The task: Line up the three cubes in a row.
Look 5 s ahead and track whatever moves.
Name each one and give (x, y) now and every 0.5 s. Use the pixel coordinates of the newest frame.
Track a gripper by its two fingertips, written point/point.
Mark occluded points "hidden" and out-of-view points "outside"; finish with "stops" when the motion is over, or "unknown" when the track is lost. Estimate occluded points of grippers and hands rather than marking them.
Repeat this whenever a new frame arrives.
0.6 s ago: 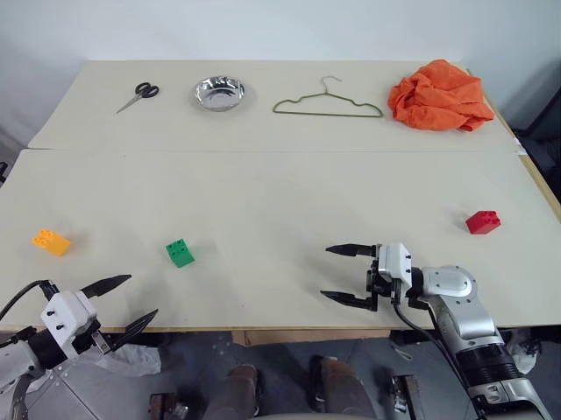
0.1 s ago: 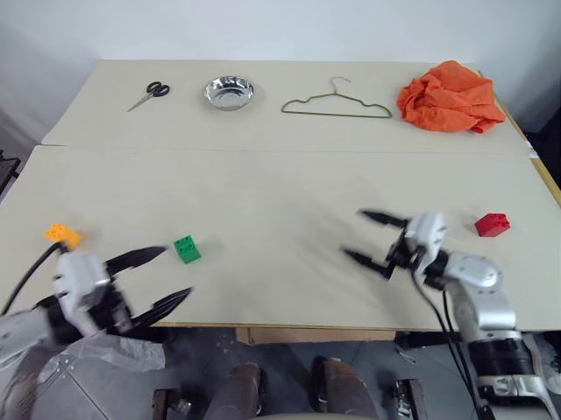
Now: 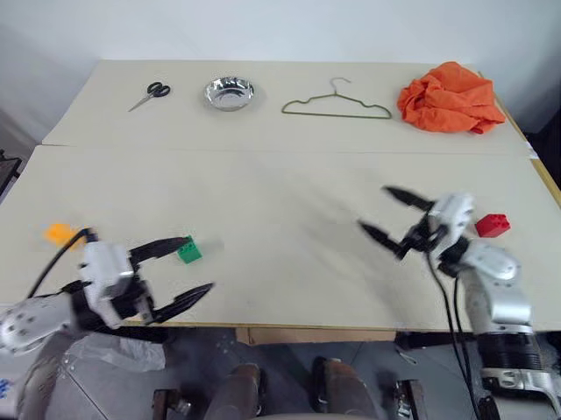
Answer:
red block: (493, 226) (488, 223) (483, 221) (485, 219) (472, 216) (317, 238) (316, 246) stops
yellow block: (64, 236) (60, 239) (57, 243) (56, 243) (53, 244) (54, 242) (54, 243) (53, 244) stops
left gripper: (191, 239)/(216, 283) (209, 236)/(231, 279) (226, 234)/(246, 275) (224, 241)/(245, 281) (217, 234)/(238, 274) (195, 242)/(217, 282) (179, 244)/(209, 281) (172, 237)/(203, 273) (156, 234)/(189, 266) (142, 240)/(173, 269) (138, 244)/(165, 271)
right gripper: (382, 186)/(357, 220) (443, 190)/(411, 213) (503, 194)/(465, 205) (496, 205)/(459, 212) (475, 206)/(456, 211) (303, 228)/(308, 248) (302, 238)/(307, 257) (309, 230)/(313, 257) (319, 220)/(322, 260) (338, 218)/(340, 260) (352, 219)/(353, 264)

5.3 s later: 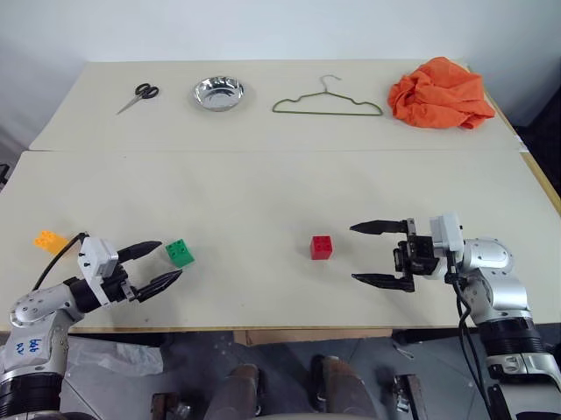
green block: (180, 253) (189, 250) (261, 241) (266, 242) (263, 244) (273, 243) stops
yellow block: (52, 243) (56, 241) (58, 241) (58, 240) (50, 245) (65, 233) (62, 234) (59, 237) (65, 228) (103, 207) (210, 223)
left gripper: (162, 242)/(183, 270) (182, 241)/(195, 255) (260, 229)/(265, 249) (264, 229)/(265, 258) (206, 224)/(221, 256) (47, 278)/(91, 273) (9, 286)/(42, 271) (40, 234)/(59, 214) (53, 229)/(67, 214) (92, 205)/(108, 201) (209, 210)/(215, 228)
right gripper: (349, 228)/(352, 275) (365, 234)/(365, 281) (374, 240)/(369, 288) (374, 238)/(366, 285) (358, 227)/(352, 275) (328, 218)/(325, 266) (320, 218)/(317, 267) (314, 220)/(311, 270) (315, 221)/(311, 270) (329, 219)/(323, 268) (367, 221)/(356, 267)

